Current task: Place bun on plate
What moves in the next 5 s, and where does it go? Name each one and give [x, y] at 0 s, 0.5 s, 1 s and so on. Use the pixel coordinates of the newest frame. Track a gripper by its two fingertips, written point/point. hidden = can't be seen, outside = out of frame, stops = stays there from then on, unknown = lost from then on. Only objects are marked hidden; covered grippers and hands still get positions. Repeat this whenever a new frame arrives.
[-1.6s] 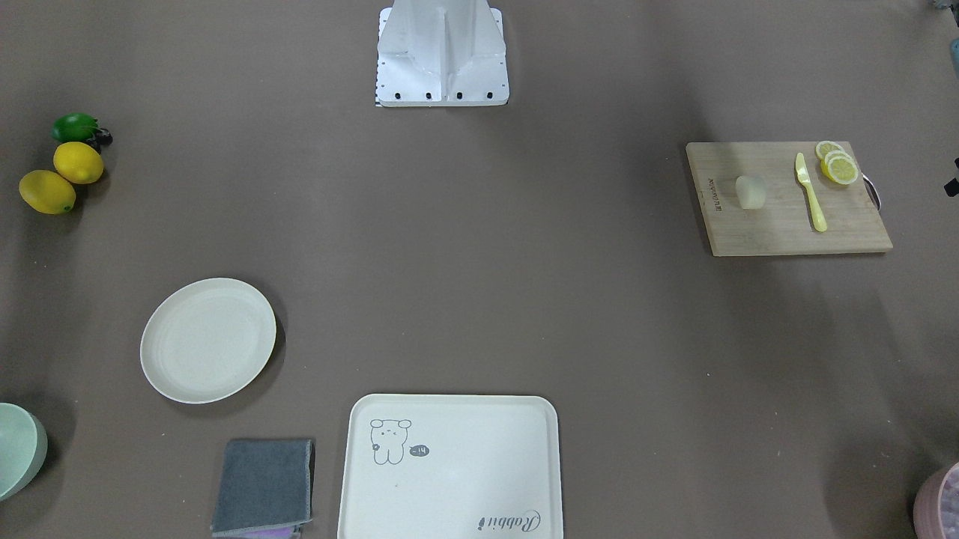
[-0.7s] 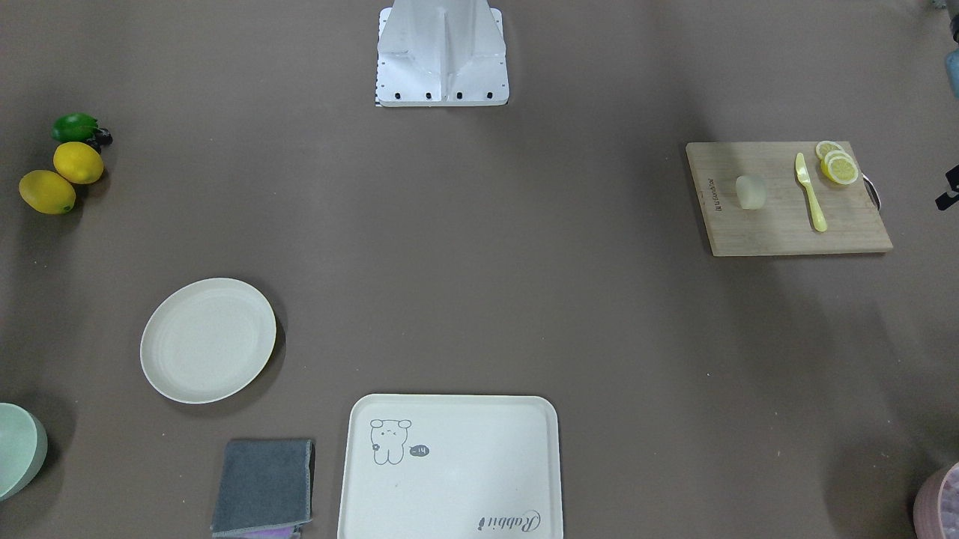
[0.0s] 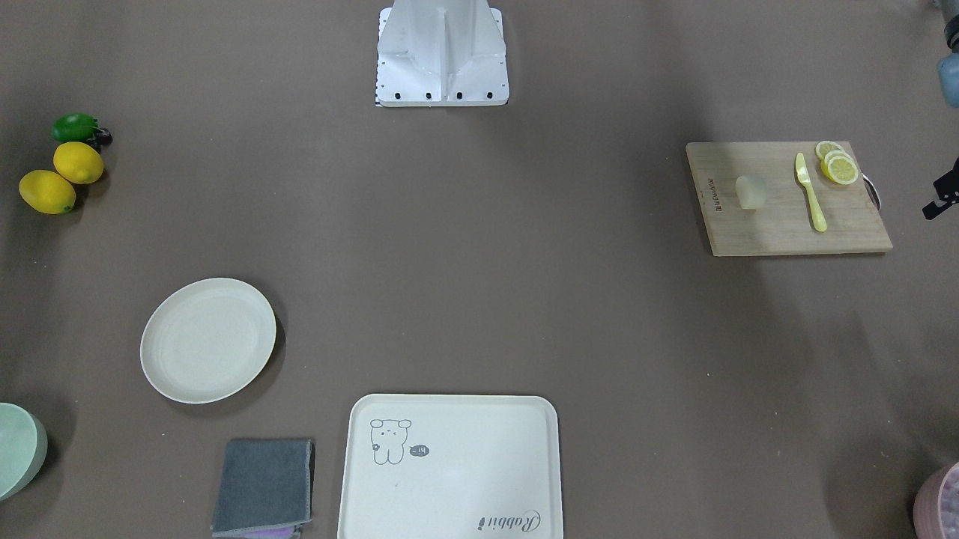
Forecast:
robot's left gripper: outside/[928, 216] outside/[926, 217] outside/[926, 216] outside/[925, 216] outside/[916, 216] [951, 229]/[901, 218] [932, 231]/[884, 220] stops
robot's right gripper: outside outside outside outside outside [69, 296]/[17, 311] [120, 325]/[76, 332] [144, 334]/[105, 340] [155, 339]/[120, 343] [161, 337]/[132, 341] [153, 340]/[150, 340]

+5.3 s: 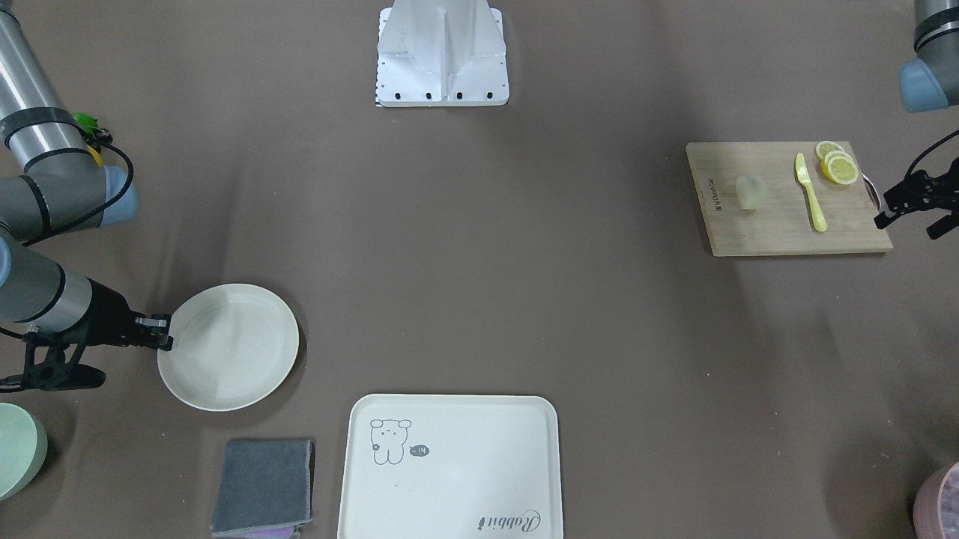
round cream plate: [228, 347] [339, 306] [425, 270] [457, 247] [461, 236] stops
pale steamed bun: [751, 192] [751, 192] [751, 192] [751, 192] [751, 192] [751, 192] [752, 192] [745, 189] [726, 187] [635, 202] [544, 216]
robot's left gripper: [928, 235]/[879, 225] [913, 240]/[867, 235] [860, 218]/[814, 218] [806, 208]/[763, 211] [777, 202]/[735, 207] [772, 192]/[734, 196] [762, 193]/[739, 196] [755, 193]/[740, 195] [733, 189]/[719, 189] [658, 212]/[643, 211] [537, 219]/[521, 220]
robot's right gripper: [171, 344]/[168, 344] [267, 315]/[264, 315] [380, 256]/[378, 256] [405, 236]/[402, 236] [408, 229]/[405, 229] [415, 224]/[408, 225] [433, 218]/[395, 221] [437, 215]/[389, 220] [410, 231]/[361, 235] [269, 280]/[218, 279] [146, 283]/[92, 286]

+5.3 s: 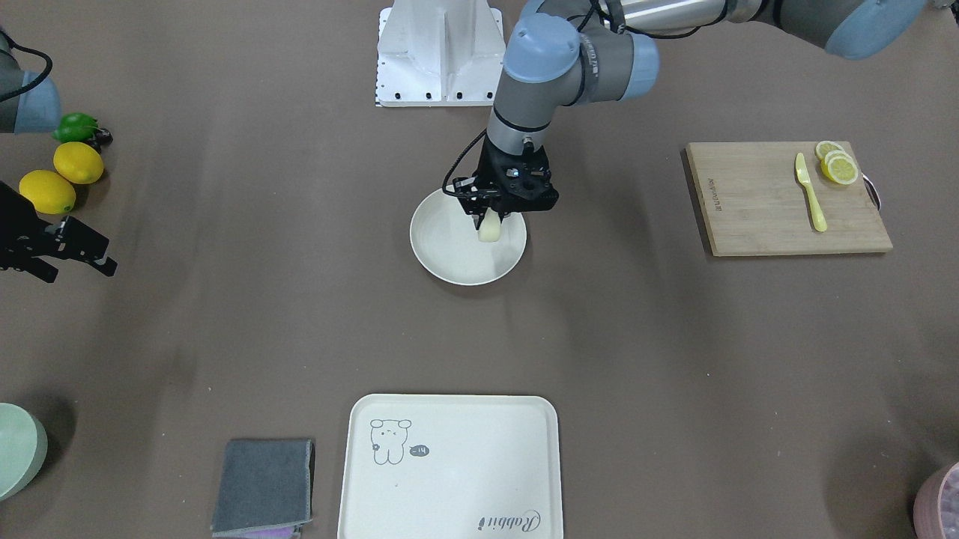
pale steamed bun: [489, 225] [478, 230] [468, 236] [458, 241] stops
robot's left gripper: [496, 226]/[480, 227] [472, 241]/[457, 242] [471, 240]/[450, 240] [494, 239]/[445, 239] [620, 262]/[564, 259] [862, 271]/[800, 260] [945, 233]/[884, 222] outside/[902, 213] outside/[926, 214] outside/[946, 210] outside/[950, 210]
robot's right gripper: [112, 271]/[56, 277] [99, 270]/[43, 279] [99, 273]/[43, 281] [93, 275]/[36, 284] [40, 279]/outside outside outside outside outside outside outside

